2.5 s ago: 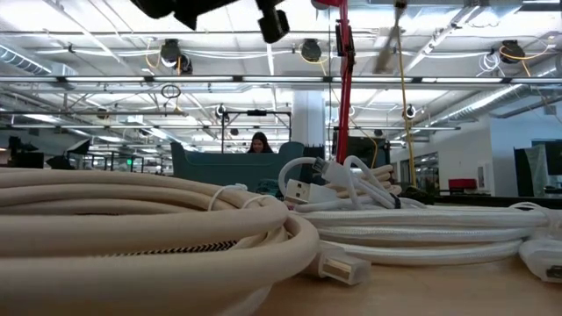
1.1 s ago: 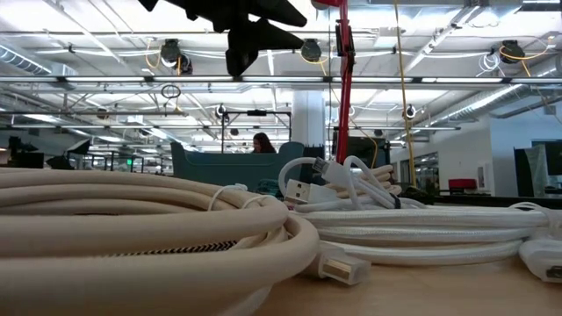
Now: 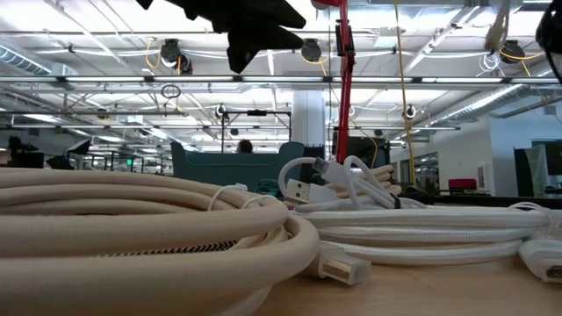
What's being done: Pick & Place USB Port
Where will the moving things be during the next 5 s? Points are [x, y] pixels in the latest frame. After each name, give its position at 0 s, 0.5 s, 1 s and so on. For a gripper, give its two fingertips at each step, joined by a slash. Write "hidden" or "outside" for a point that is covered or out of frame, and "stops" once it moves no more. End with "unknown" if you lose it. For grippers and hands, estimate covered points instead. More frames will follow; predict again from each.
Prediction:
beige bundled USB cable: [500, 19] [462, 47] [493, 48] [523, 48] hidden hidden hidden hidden hidden hidden hidden
robot's left gripper: [301, 45]/[303, 27] [300, 58]/[303, 41] [299, 58]/[303, 42] [296, 62]/[301, 46] [287, 67]/[292, 51] [285, 67]/[291, 52] [285, 67]/[290, 53] [285, 68]/[290, 55] [283, 70]/[289, 57] [285, 68]/[291, 54] [278, 69]/[285, 56]
robot's right gripper: outside [456, 13]/[456, 13] outside outside outside outside outside outside outside outside outside

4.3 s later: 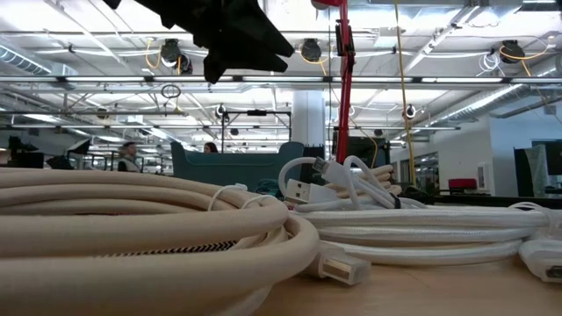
beige bundled USB cable: hidden hidden hidden [443, 70] [473, 61] [523, 46] [530, 11] hidden hidden hidden hidden
robot's left gripper: [286, 67]/[292, 53] [281, 71]/[286, 58] [277, 69]/[284, 56] [263, 90]/[269, 78] [260, 93]/[267, 81] [262, 90]/[269, 77] [260, 89]/[267, 75] [257, 85]/[264, 71] stops
robot's right gripper: outside outside outside [395, 67]/[395, 67] [465, 36]/[465, 36] [486, 36]/[486, 36] [520, 15]/[520, 15] outside outside outside outside

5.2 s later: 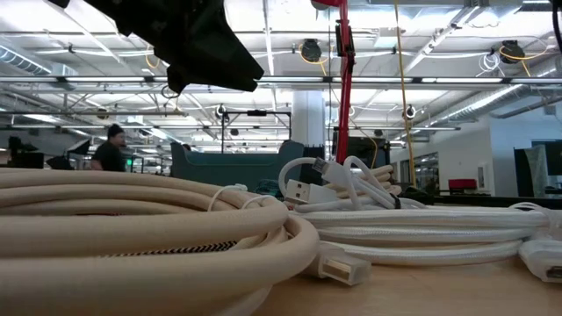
robot's left gripper: [256, 85]/[262, 75] [252, 91]/[258, 81] [251, 92]/[257, 82] stops

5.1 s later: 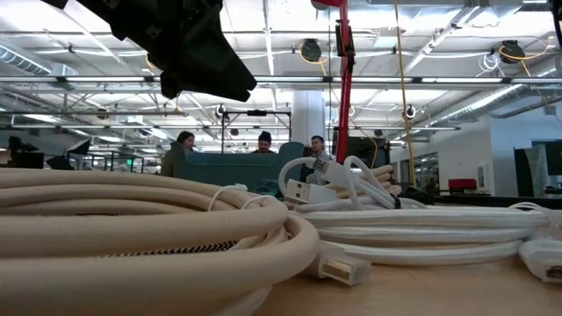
robot's left gripper: [249, 95]/[255, 85] [249, 95]/[254, 85] [249, 95]/[254, 85] [248, 95]/[254, 85] [248, 95]/[254, 85] [256, 83]/[263, 72] [264, 82]/[272, 72] [235, 24]/[241, 13] [212, 38]/[221, 32] [207, 44]/[216, 40] [209, 47]/[218, 43]
robot's right gripper: outside outside outside outside outside outside outside outside [347, 42]/[351, 45] [335, 69]/[336, 73] [344, 106]/[344, 110]

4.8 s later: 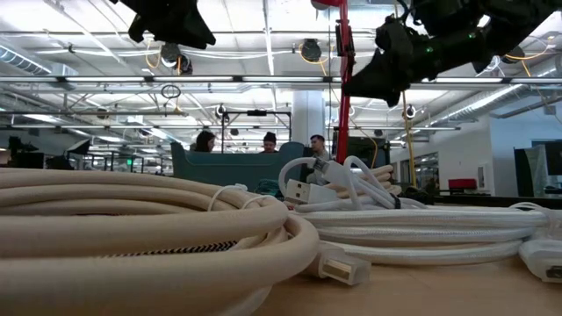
robot's left gripper: [207, 46]/[216, 42] [211, 50]/[219, 45] [192, 54]/[199, 49] [133, 99]/[134, 95] [9, 159]/outside [12, 147]/outside outside outside [106, 35]/[106, 34] outside outside
robot's right gripper: [341, 94]/[341, 98] [320, 107]/[321, 113] [301, 116]/[297, 122] [300, 49]/[293, 60] [304, 45]/[298, 55] [306, 48]/[300, 59] [307, 50]/[301, 61] [305, 48]/[299, 58] [294, 30]/[292, 41] outside outside

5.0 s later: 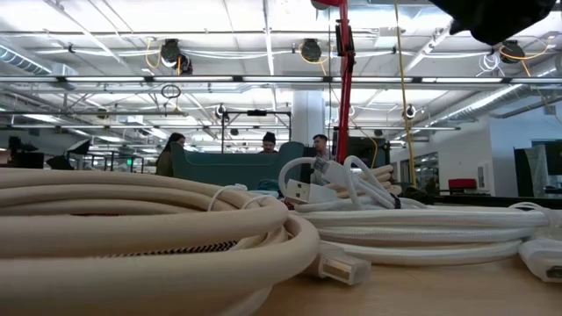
beige bundled USB cable: hidden hidden hidden hidden hidden hidden hidden [464, 54] [551, 81] hidden hidden
teal bundled USB cable: hidden hidden hidden hidden hidden hidden hidden [464, 54] [551, 81] hidden hidden
robot's left gripper: outside outside outside outside outside outside outside [245, 31]/[242, 22] [224, 76]/[221, 71] [213, 106]/[208, 102] [214, 91]/[208, 86]
robot's right gripper: outside outside outside outside outside outside outside [434, 64]/[435, 67] outside outside outside

